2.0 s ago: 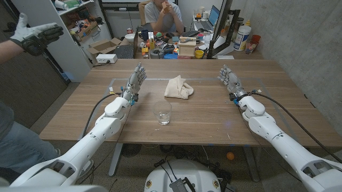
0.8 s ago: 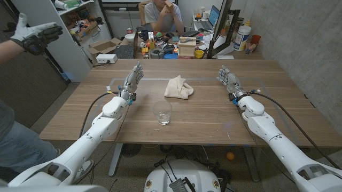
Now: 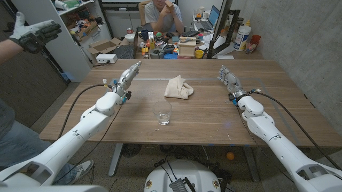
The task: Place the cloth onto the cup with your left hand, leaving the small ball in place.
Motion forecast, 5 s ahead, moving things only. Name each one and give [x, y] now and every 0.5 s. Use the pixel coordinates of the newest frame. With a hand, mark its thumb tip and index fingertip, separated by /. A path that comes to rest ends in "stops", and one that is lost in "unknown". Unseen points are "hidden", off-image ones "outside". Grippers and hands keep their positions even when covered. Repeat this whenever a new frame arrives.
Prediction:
left robot hand: [138, 66]/[141, 61] [145, 62]/[144, 60] [152, 63]/[148, 56] [158, 69]/[152, 57] [162, 71]/[159, 56] [168, 71]/[167, 55] [173, 77]/[177, 62] [176, 84]/[182, 69] [178, 89]/[186, 75] [180, 92]/[188, 80] [178, 94]/[187, 84]
right robot hand: [221, 70]/[223, 66] [221, 70]/[222, 65] [221, 69]/[222, 65] [221, 69]/[223, 65] [221, 70]/[223, 66] [223, 71]/[224, 66] [224, 72]/[226, 67] [225, 72]/[227, 67] [226, 73]/[228, 69] [228, 75]/[230, 70] [229, 75]/[231, 71]
gloved human hand: [19, 12]/[53, 21] [15, 10]/[50, 18] [13, 10]/[48, 18] [11, 11]/[46, 19] [13, 13]/[48, 21] [13, 12]/[49, 20] [15, 14]/[50, 22] [16, 15]/[51, 23] [18, 16]/[53, 25] [21, 19]/[55, 27] [24, 21]/[57, 30]

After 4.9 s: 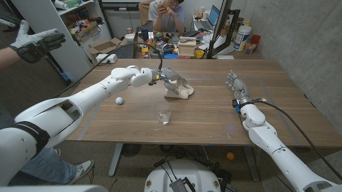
cream cloth: [178, 88] [179, 89] [180, 90] [180, 91] [180, 93] [180, 90] [180, 85] [182, 80] [185, 80] [184, 84] [177, 90]
left robot hand: [178, 94]/[187, 83] [177, 96]/[185, 87] [177, 95]/[184, 89] [177, 95]/[184, 91] [177, 95]/[184, 93] [178, 91]/[185, 89] [178, 85]/[186, 83] [180, 81]/[188, 79] [182, 80]/[190, 79] [179, 83]/[189, 83] [173, 89]/[182, 89]
right robot hand: [229, 75]/[231, 70] [229, 76]/[231, 72] [228, 78]/[230, 74] [229, 78]/[231, 74] [228, 79]/[230, 75] [228, 77]/[230, 73] [229, 75]/[231, 70] [229, 71]/[231, 66] [227, 68]/[229, 64] [225, 68]/[227, 63] [223, 67]/[224, 62]
gloved human hand: [24, 21]/[57, 30] [25, 22]/[58, 30] [26, 23]/[59, 33] [27, 25]/[59, 34] [24, 22]/[57, 31] [20, 18]/[55, 27] [15, 13]/[51, 22] [10, 9]/[47, 18] [8, 8]/[45, 16] [6, 7]/[43, 16] [4, 4]/[41, 13]

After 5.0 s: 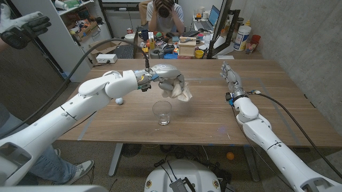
cream cloth: [177, 90] [170, 94] [168, 97] [166, 102] [165, 104] [164, 107] [163, 109] [164, 110] [166, 111] [168, 113] [168, 112]
left robot hand: [173, 89]/[182, 89] [166, 93]/[176, 92] [164, 95]/[174, 94] [162, 99]/[172, 99] [161, 102]/[171, 101] [160, 105]/[170, 104] [160, 108]/[170, 106] [161, 110]/[171, 109] [164, 112]/[173, 110] [167, 114]/[176, 110] [168, 114]/[177, 108]
gloved human hand: [4, 4]/[41, 13] [3, 4]/[41, 13] [2, 3]/[38, 11] [4, 6]/[41, 14] [5, 8]/[41, 16] [5, 9]/[41, 17] [6, 11]/[42, 19] [7, 13]/[44, 21] stops

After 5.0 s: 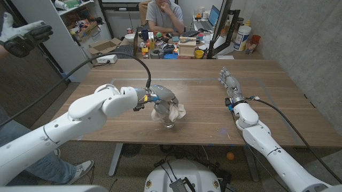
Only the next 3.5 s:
left robot hand: [168, 114]/[177, 108] [170, 113]/[178, 106] [172, 111]/[179, 103] [174, 108]/[180, 99] [175, 109]/[181, 100] [175, 102]/[180, 93] [174, 88]/[178, 81] [173, 74]/[176, 68]
gloved human hand: [7, 13]/[44, 21] [7, 13]/[44, 21] [6, 13]/[43, 21] [6, 13]/[43, 21] [7, 14]/[44, 22] [6, 13]/[39, 18] [4, 11]/[31, 12] [2, 10]/[22, 5]

